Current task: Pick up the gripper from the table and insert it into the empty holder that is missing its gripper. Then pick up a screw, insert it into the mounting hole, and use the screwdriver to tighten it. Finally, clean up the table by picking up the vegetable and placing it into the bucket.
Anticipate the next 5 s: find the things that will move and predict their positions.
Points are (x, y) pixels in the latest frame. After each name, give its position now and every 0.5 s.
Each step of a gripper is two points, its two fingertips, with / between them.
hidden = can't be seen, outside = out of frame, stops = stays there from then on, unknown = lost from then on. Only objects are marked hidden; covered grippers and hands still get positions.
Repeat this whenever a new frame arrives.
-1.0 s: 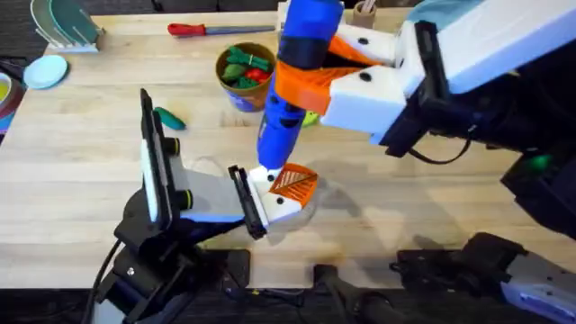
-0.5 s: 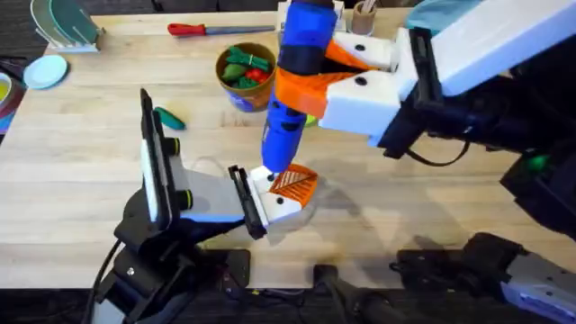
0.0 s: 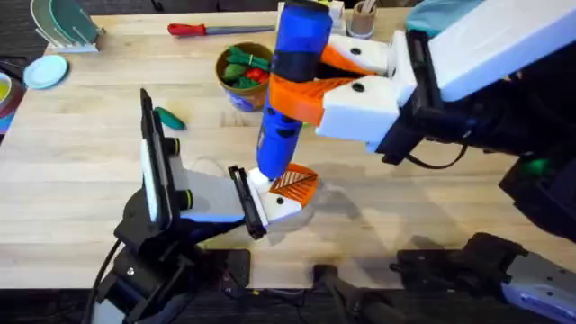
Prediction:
blue electric screwdriver: (291, 88) (291, 86) (291, 87) (292, 87) (320, 68) (349, 49) hidden hidden hidden (403, 88) (403, 88)
left gripper: (317, 174)/(318, 177) (317, 174)/(318, 177) (317, 174)/(318, 177) (317, 174)/(318, 177) (317, 173)/(318, 177) (317, 173)/(318, 176) (317, 173)/(318, 176) (317, 173)/(318, 176) (307, 156)/(329, 197) (304, 152)/(331, 202) (292, 130)/(304, 173)
right gripper: (270, 89)/(294, 53) (270, 88)/(294, 52) (271, 89)/(294, 53) (273, 89)/(296, 54) (302, 69)/(326, 38) (331, 50)/(356, 22) (387, 79)/(401, 55) (397, 98)/(399, 76) (389, 120)/(392, 71) (369, 127)/(396, 77) (354, 121)/(391, 77)

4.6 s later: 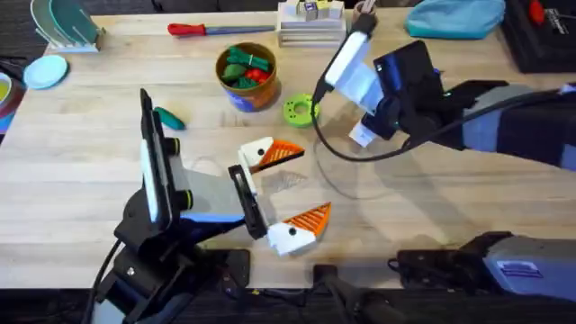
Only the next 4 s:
green toy cucumber: (169, 118) hidden hidden (169, 118) (169, 118) (173, 110) (181, 89) (189, 68) (219, 76)
left gripper: (304, 152)/(331, 202) (288, 124)/(297, 166) (273, 96)/(264, 131) (221, 79)/(192, 109) (180, 104)/(142, 129) (185, 106)/(155, 128) (192, 85)/(170, 101) (200, 64)/(184, 74) (242, 57)/(208, 82)
right gripper: (364, 128)/(397, 78) (352, 120)/(389, 77) (339, 111)/(381, 76) (332, 115)/(378, 82) (339, 112)/(391, 83) (343, 108)/(396, 80) (345, 107)/(398, 81) (347, 105)/(400, 82) (347, 112)/(401, 88)

